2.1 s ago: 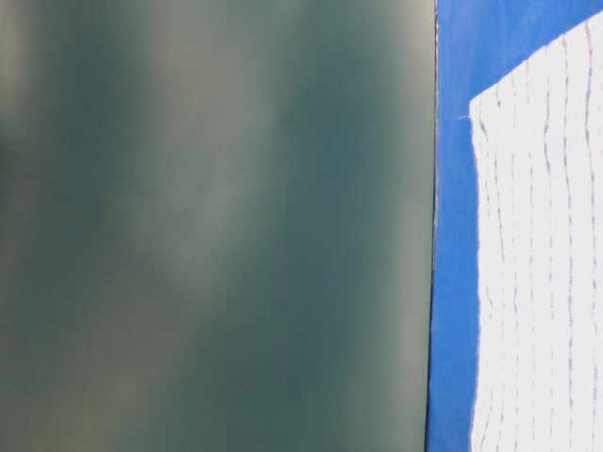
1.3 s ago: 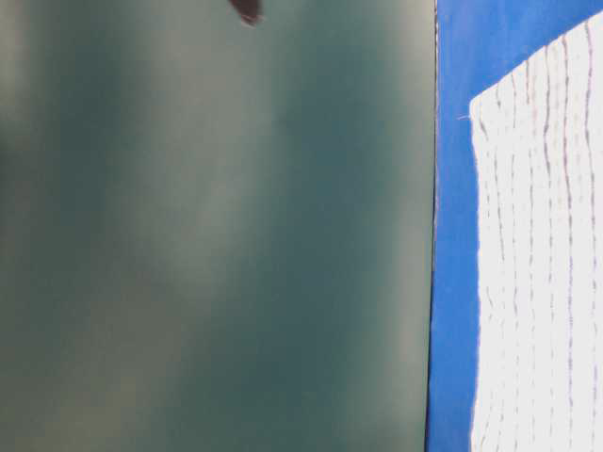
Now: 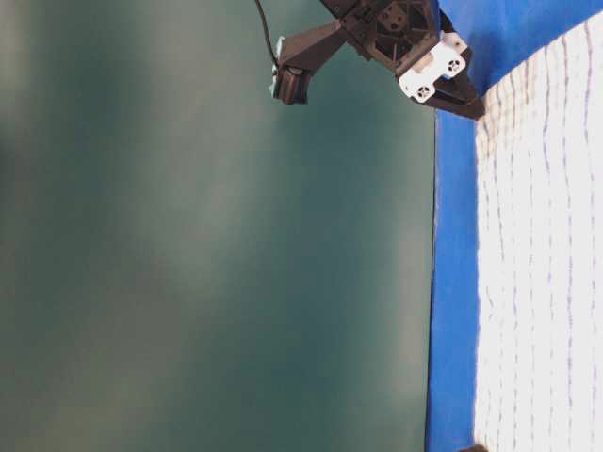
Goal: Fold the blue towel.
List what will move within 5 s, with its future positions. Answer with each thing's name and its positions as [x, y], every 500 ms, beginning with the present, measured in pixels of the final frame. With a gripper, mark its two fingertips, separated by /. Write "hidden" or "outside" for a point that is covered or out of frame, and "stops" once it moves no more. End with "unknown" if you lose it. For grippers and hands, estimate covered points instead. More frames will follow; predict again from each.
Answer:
white towel with blue stripes: [545, 258] [544, 258] [539, 257] [536, 256] [528, 247] [544, 247] [560, 247] [576, 247] stops
right gripper: [475, 119]/[484, 113] [473, 114]/[479, 109] [434, 121]/[440, 117] [438, 113]/[444, 109] [430, 87]/[436, 82] [459, 68]/[471, 61] [489, 50]/[507, 40] [520, 32]/[544, 19] [494, 59]/[509, 53] [531, 78]/[540, 72] [546, 87]/[552, 80]

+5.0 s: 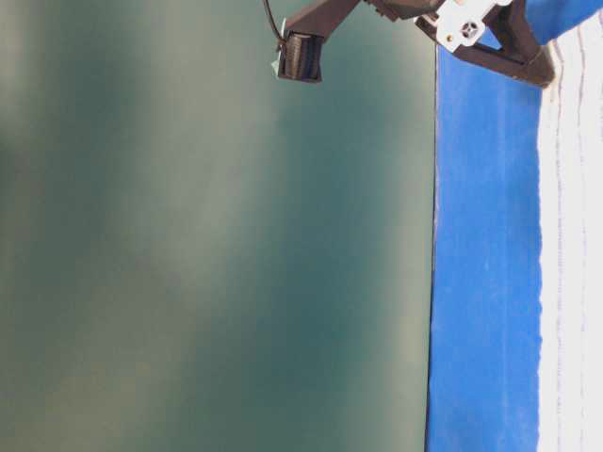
white towel with blue stripes: [577, 247] [576, 247] [556, 240] [501, 260] [477, 281] [474, 265] [470, 201] [478, 101] [528, 196] [532, 224] [542, 264]
right gripper: [546, 87]/[552, 80] [541, 85]/[547, 78] [473, 84]/[480, 77] [399, 77]/[404, 71] [353, 124]/[359, 118] [332, 171]/[338, 165] [318, 181]/[324, 176] [327, 171]/[333, 166] [356, 235]/[362, 229] [353, 251]/[359, 246] [343, 250]/[351, 245]
left gripper: outside outside outside outside outside outside [388, 169]/[403, 178] [436, 38]/[451, 48] [510, 184]/[526, 195] [541, 229]/[560, 243] [533, 279]/[571, 267]

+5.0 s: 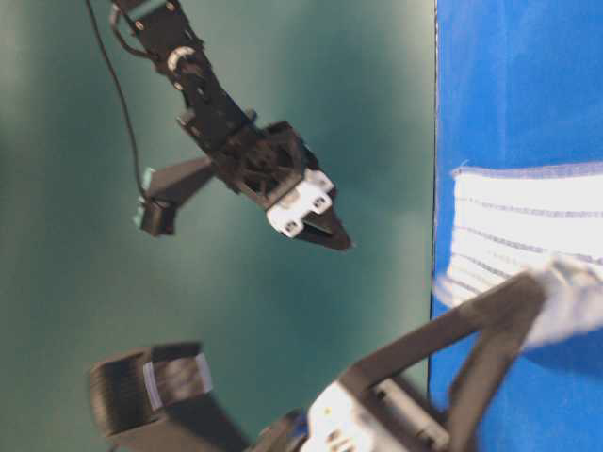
white towel with blue stripes: [542, 264] [542, 264] [542, 264] [542, 264] [542, 264] [542, 264] [542, 264] [540, 264] [529, 264] [523, 265] [537, 270]
right gripper: [343, 250]/[351, 245] [292, 194]/[298, 190] [299, 189]/[306, 184] [306, 184]/[314, 179] [322, 181]/[330, 176] [374, 185]/[382, 180] [426, 189]/[434, 184] [456, 192]/[464, 187] [436, 195]/[443, 190] [424, 198]/[431, 193] [468, 196]/[475, 189]
left gripper: [533, 279]/[571, 267] [313, 395]/[325, 403] [315, 373]/[326, 380] [320, 350]/[330, 356] [332, 327]/[341, 333] [379, 307]/[388, 313] [427, 287]/[435, 293] [452, 275]/[460, 282] [428, 281]/[434, 287] [424, 287]/[431, 292] [474, 309]/[484, 316]

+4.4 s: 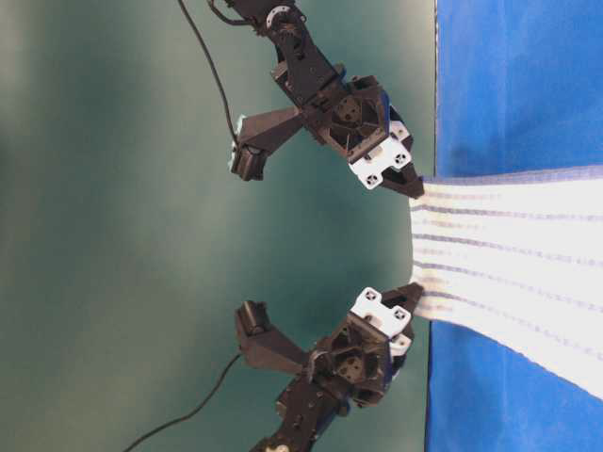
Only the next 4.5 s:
white towel with blue stripes: [521, 264] [535, 269] [548, 274] [560, 278] stops
right gripper: [416, 198]/[423, 193] [460, 196]/[468, 190] [504, 195]/[512, 187] [540, 195]/[549, 186] [542, 201]/[555, 191] [540, 202]/[567, 195] [413, 156]/[439, 144] [275, 105]/[290, 87] outside outside
left gripper: [416, 283]/[422, 288] [465, 305]/[474, 312] [515, 327]/[527, 336] [557, 346]/[572, 358] [563, 354]/[589, 367] [541, 371]/[576, 389] outside outside outside outside

